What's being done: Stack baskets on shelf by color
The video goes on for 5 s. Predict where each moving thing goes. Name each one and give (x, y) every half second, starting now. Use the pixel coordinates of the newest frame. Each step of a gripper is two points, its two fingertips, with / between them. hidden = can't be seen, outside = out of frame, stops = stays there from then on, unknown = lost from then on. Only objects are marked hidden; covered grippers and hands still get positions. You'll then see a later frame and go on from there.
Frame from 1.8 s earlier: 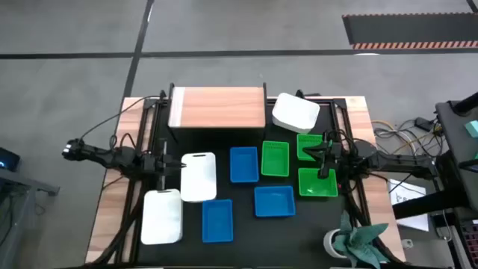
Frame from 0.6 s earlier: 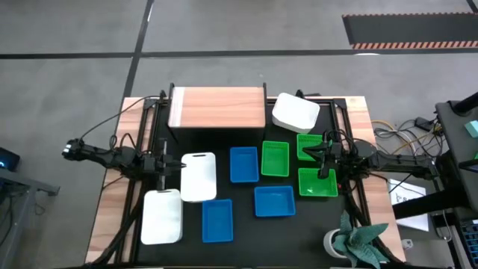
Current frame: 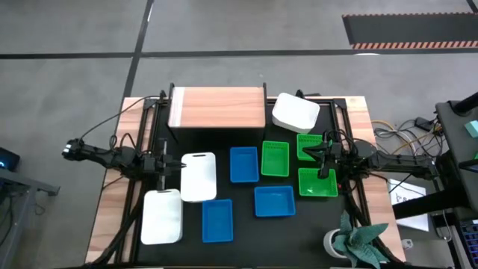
left gripper: (186, 164)/(186, 166) (186, 164)/(186, 166) (181, 161)/(181, 162) (176, 157)/(176, 159) (171, 153)/(170, 155) (166, 150)/(161, 167) (164, 148)/(164, 164) (170, 152)/(168, 164) stops
right gripper: (302, 149)/(302, 150) (302, 149)/(302, 150) (305, 146)/(305, 148) (308, 144)/(308, 146) (311, 141)/(311, 143) (304, 141)/(304, 143) (294, 145)/(294, 147) (270, 155)/(270, 158) (258, 169)/(258, 172) (247, 176)/(249, 184) (243, 177)/(245, 189)

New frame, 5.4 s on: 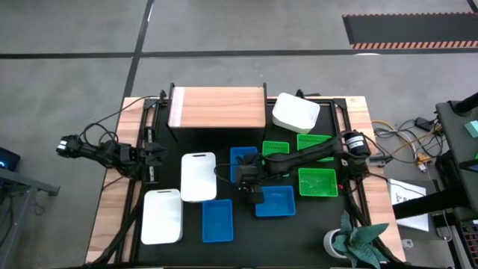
blue plastic basket: (244, 164) (242, 164) (241, 163) (237, 154) (230, 131) (223, 108) (222, 104) (223, 104) (223, 104) (218, 104) (206, 104)
right gripper: (241, 176)/(244, 189) (241, 178)/(243, 187) (241, 179)/(242, 184) (238, 171)/(239, 174) (230, 147)/(230, 150) (222, 124)/(222, 127) (222, 118)/(222, 122) (229, 109)/(229, 115) (239, 98)/(238, 106) (231, 100)/(231, 103) (220, 101)/(220, 103)

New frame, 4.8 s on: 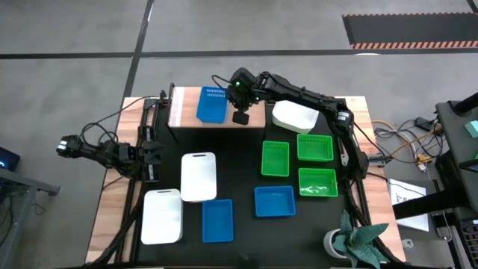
blue plastic basket: (212, 105) (198, 104) (193, 103) (190, 103) stops
left gripper: (168, 147)/(167, 163) (167, 145)/(167, 161) (167, 144)/(167, 160) (167, 144)/(167, 160) (168, 145)/(168, 160) (183, 142)/(181, 155) (207, 136)/(203, 146) (206, 178)/(200, 193) (202, 187)/(196, 202) (200, 190)/(195, 204) (200, 194)/(196, 205)
right gripper: (226, 101)/(225, 103) (213, 100)/(212, 102) (208, 101)/(207, 103) (212, 105)/(211, 108) (221, 111)/(220, 114) (238, 128)/(237, 131) (260, 152)/(261, 155) (269, 167)/(270, 169) (273, 168)/(274, 170) stops

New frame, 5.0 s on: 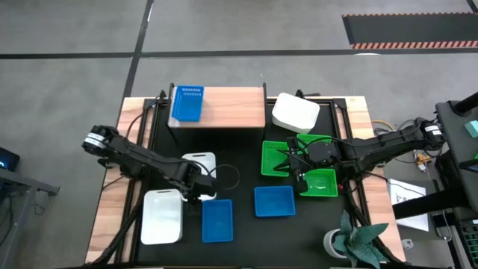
white plastic basket: (199, 177) (198, 178) (203, 179) (210, 171) (220, 148) (230, 126) (230, 110) (223, 99) (222, 104) stops
left gripper: (200, 194)/(196, 205) (200, 198)/(198, 202) (205, 200)/(204, 203) (212, 192)/(211, 195) (220, 171)/(220, 174) (229, 149)/(229, 152) (229, 133)/(229, 136) (223, 120)/(223, 123) (222, 124)/(222, 127) (222, 124)/(222, 127) (221, 119)/(222, 130)
right gripper: (273, 168)/(274, 170) (273, 168)/(274, 170) (274, 168)/(275, 170) (275, 168)/(276, 169) (278, 167)/(279, 169) (281, 167)/(282, 168) stops

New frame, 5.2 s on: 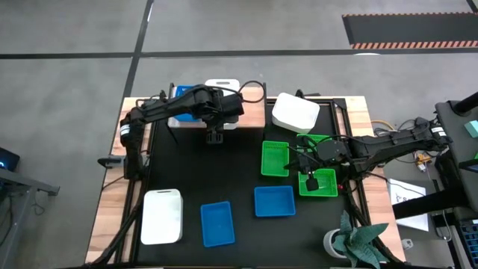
left gripper: (221, 117)/(222, 131) (218, 117)/(218, 132) (218, 119)/(218, 134) (219, 120)/(220, 136) (221, 122)/(222, 138) (221, 133)/(221, 148) (219, 155)/(217, 171) (216, 188)/(210, 203) (214, 214)/(204, 228) (216, 207)/(207, 220) (216, 188)/(211, 197)
right gripper: (283, 167)/(284, 168) (283, 167)/(284, 168) (283, 167)/(284, 168) (283, 167)/(283, 169) (282, 168)/(283, 169) (282, 168)/(283, 170) (280, 169)/(281, 171) (275, 171)/(276, 173) (271, 172)/(272, 177) (270, 169)/(273, 182) (270, 169)/(273, 183)

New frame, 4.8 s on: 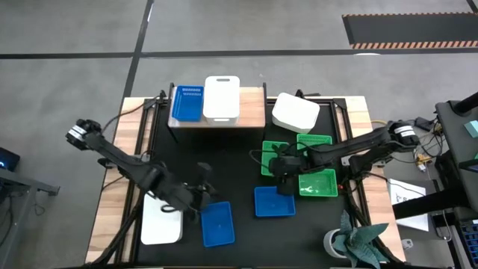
green plastic basket: (275, 158) (275, 158) (275, 158) (275, 158) (275, 158) (272, 157) (264, 154) (258, 137) (260, 105) (261, 98) (255, 100)
left gripper: (219, 194)/(211, 207) (213, 179)/(211, 181) (209, 174)/(208, 176) (208, 174)/(208, 176) (208, 174)/(208, 176) (208, 173)/(208, 175) (208, 171)/(208, 172) (207, 169)/(207, 170) (204, 167)/(204, 169) stops
right gripper: (270, 169)/(273, 183) (270, 169)/(273, 183) (272, 170)/(274, 183) (272, 171)/(274, 181) (273, 174)/(274, 177) (271, 173)/(271, 176) (265, 171)/(265, 174) (259, 155)/(259, 158) (259, 122)/(259, 125) (259, 114)/(259, 117) (254, 116)/(254, 118)

